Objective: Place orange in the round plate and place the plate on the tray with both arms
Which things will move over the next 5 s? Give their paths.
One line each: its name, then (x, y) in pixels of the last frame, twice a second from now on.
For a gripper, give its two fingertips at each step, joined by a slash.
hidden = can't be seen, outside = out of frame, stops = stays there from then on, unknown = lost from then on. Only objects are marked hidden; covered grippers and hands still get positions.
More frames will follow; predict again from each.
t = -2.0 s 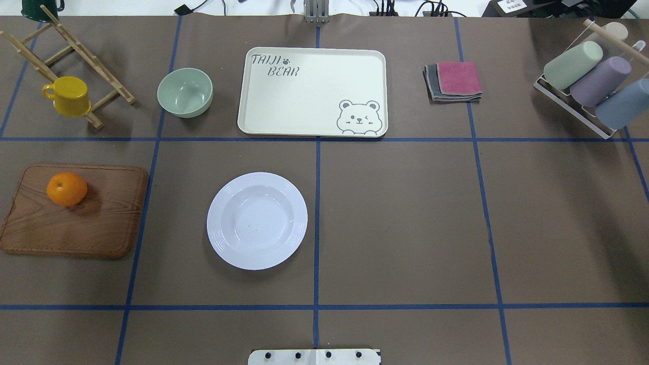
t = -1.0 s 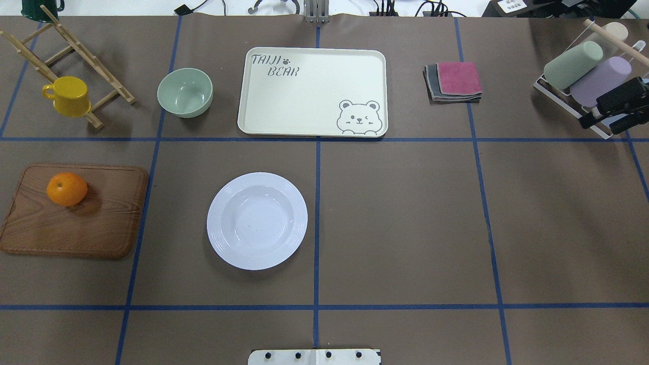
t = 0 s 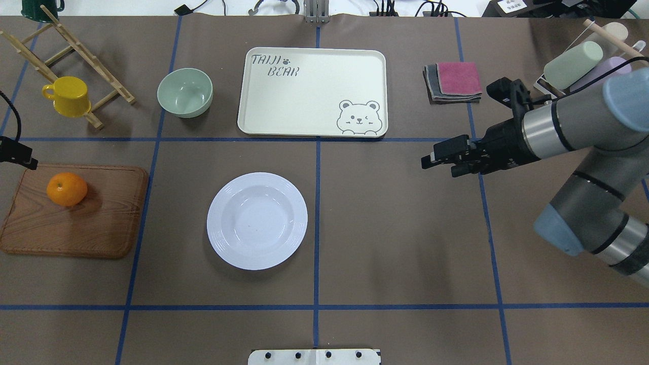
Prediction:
orange: (67, 190) (67, 190) (67, 190) (67, 190) (68, 190) (75, 189) (102, 173) (177, 175) (224, 198) (240, 216) (244, 215)
robot's left gripper: outside/(32, 165) (17, 172)/(58, 171) (35, 175)/(74, 173) (48, 179)/(85, 175) (53, 185)/(89, 181) (61, 187)/(91, 183) (88, 172)/(119, 166) (163, 174)/(193, 164) (212, 199)/(243, 191) (224, 213)/(255, 205) (222, 212)/(260, 202)
robot's right gripper: (423, 165)/(451, 173) (380, 191)/(407, 201) (366, 200)/(392, 210) (363, 200)/(389, 210) (361, 201)/(388, 211) (353, 205)/(379, 214) (321, 202)/(349, 211) (301, 194)/(327, 204) (290, 202)/(316, 212) (288, 211)/(314, 220) (280, 217)/(307, 226)

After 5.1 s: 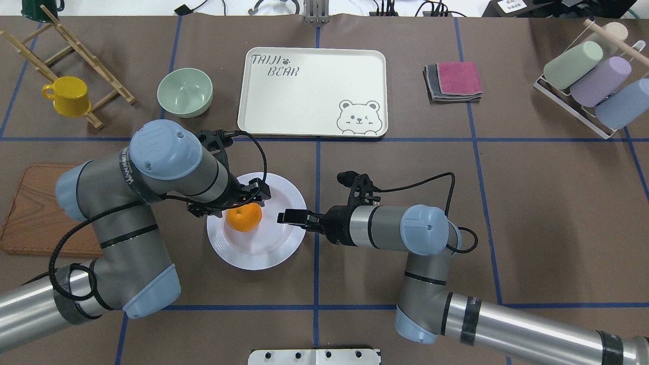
orange: (244, 215) (242, 216) (230, 204) (220, 164) (241, 104) (274, 77) (298, 74) (308, 74) (307, 92) (312, 103) (304, 94)
white round plate: (257, 221) (249, 220) (240, 207) (232, 168) (254, 110) (284, 82) (307, 78) (313, 85) (317, 93) stops
robot's left gripper: (222, 211)/(260, 202) (215, 203)/(254, 193) (168, 177)/(208, 169) (111, 154)/(152, 151) (63, 142)/(104, 146) (49, 139)/(90, 146) (48, 139)/(89, 146) (46, 140)/(87, 146) (43, 138)/(84, 144) (32, 133)/(74, 141) outside/(33, 148)
robot's right gripper: (279, 218)/(305, 226) (275, 222)/(294, 228) (274, 217)/(276, 218) (265, 189)/(266, 190) (283, 122)/(284, 123) (314, 92)/(315, 93) (322, 96)/(323, 97) (322, 96)/(332, 109) (332, 116)/(363, 133) (408, 106)/(448, 111) (529, 59)/(573, 56)

